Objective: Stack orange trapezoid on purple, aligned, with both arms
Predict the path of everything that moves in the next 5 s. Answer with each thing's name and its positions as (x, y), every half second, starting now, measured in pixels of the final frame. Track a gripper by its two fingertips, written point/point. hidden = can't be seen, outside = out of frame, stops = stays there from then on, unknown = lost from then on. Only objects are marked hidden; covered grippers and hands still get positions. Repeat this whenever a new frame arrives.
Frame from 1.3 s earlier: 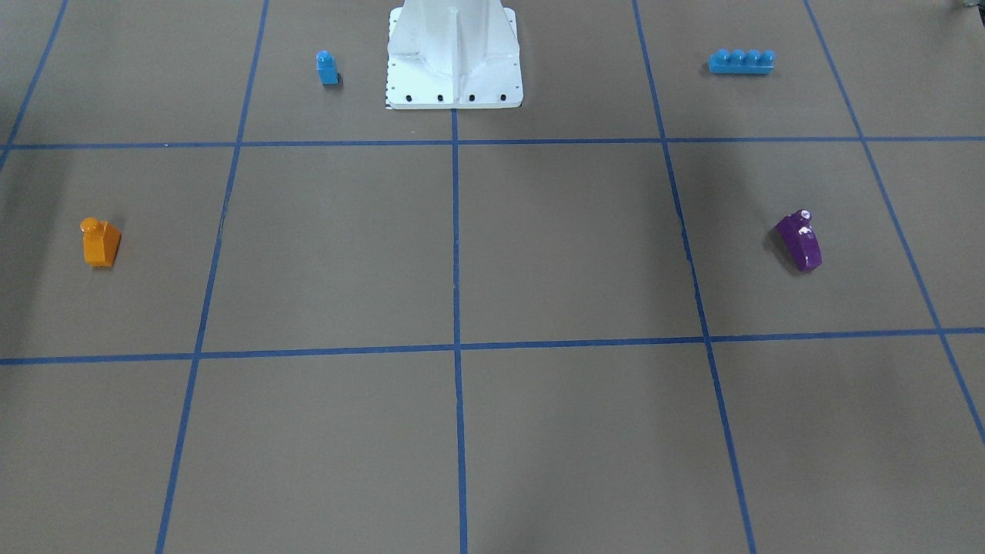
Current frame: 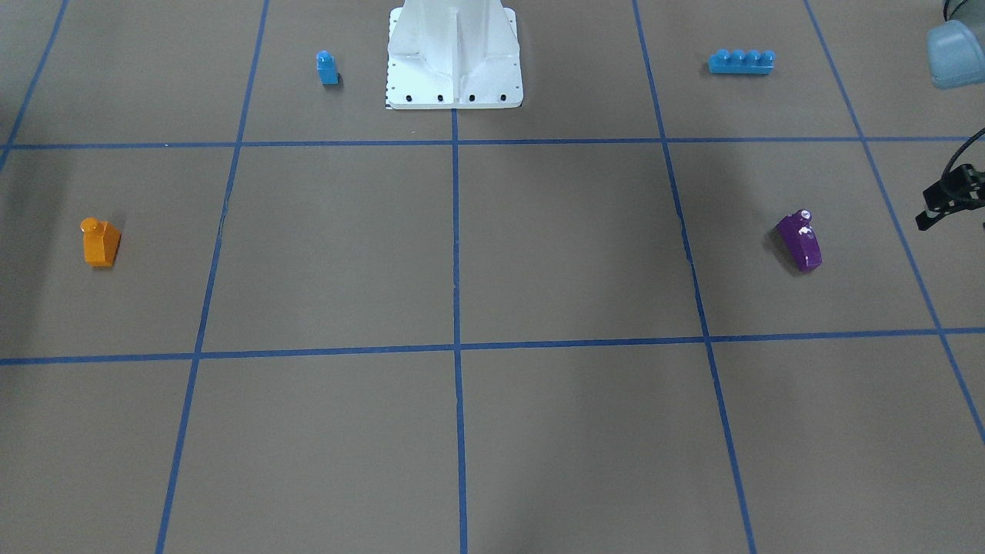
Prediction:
purple trapezoid block: (799, 242) (799, 242) (799, 242) (799, 242) (756, 242) (707, 242) (632, 250) (521, 272) (485, 284) (449, 296) (449, 298)
robot's left gripper: (983, 233)/(921, 227) (881, 234)/(830, 239) (835, 229)/(787, 235) (824, 230)/(778, 236) (804, 234)/(786, 236) (769, 224)/(750, 225) (639, 235)/(618, 231) (522, 265)/(501, 259) (463, 280)/(443, 273) (460, 291)/(441, 284) (465, 293)/(441, 284)

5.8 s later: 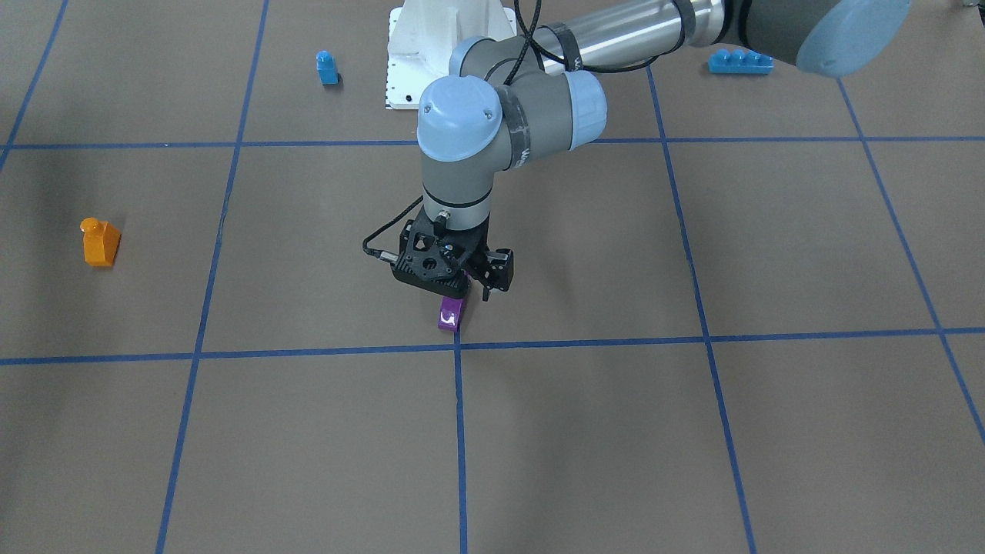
orange trapezoid block: (100, 243) (100, 243) (100, 243) (100, 243) (100, 243) (136, 256) (188, 272) (325, 270) (393, 267) (443, 266) (447, 271)
robot's left gripper: (483, 297)/(427, 278) (516, 278)/(452, 260) (543, 265)/(479, 246) (548, 265)/(484, 247) (552, 265)/(488, 247) (564, 260)/(501, 242) (614, 262)/(550, 246) (723, 270)/(657, 252) (798, 271)/(731, 253) (809, 269)/(741, 252) (809, 269)/(742, 252)
robot's right gripper: outside (7, 227)/outside (91, 236)/(36, 235) (118, 239)/(64, 239) (121, 245)/(88, 245) (137, 245)/(118, 246) (203, 273)/(182, 273) (345, 270)/(323, 267) (444, 272)/(422, 267) (462, 272)/(441, 266) (467, 280)/(447, 274)

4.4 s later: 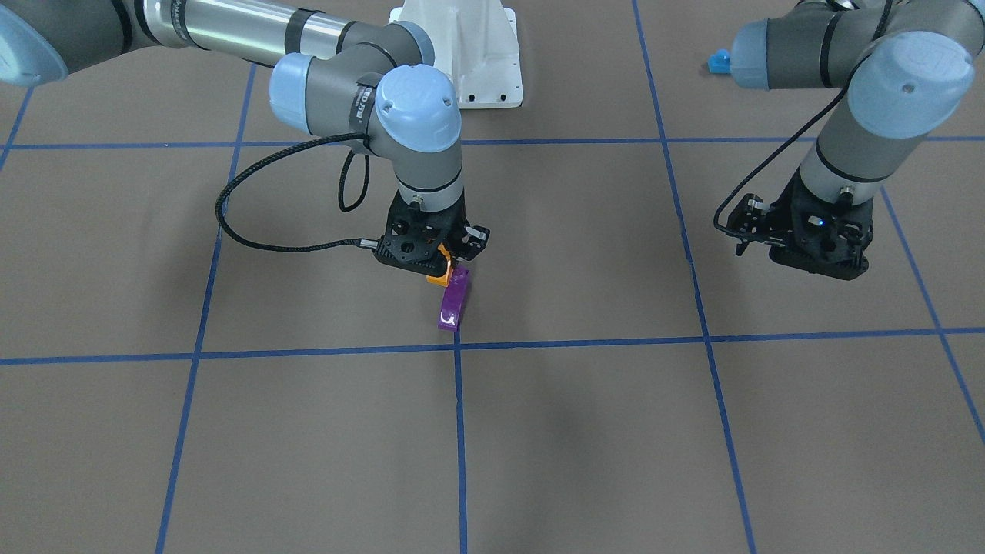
robot's left gripper: (808, 269)/(741, 252) (808, 269)/(741, 252) (809, 269)/(741, 252) (808, 269)/(742, 252) (807, 269)/(740, 252) (807, 269)/(740, 252) (812, 269)/(745, 251) (908, 261)/(837, 239) outside/(971, 213) outside outside
robot's right gripper: (458, 271)/(437, 265) (467, 280)/(447, 273) (467, 282)/(447, 276) (471, 289)/(451, 283) (471, 287)/(451, 281) (473, 286)/(452, 281) (487, 289)/(429, 273) (351, 281)/(284, 270) (95, 277)/(23, 276) outside outside

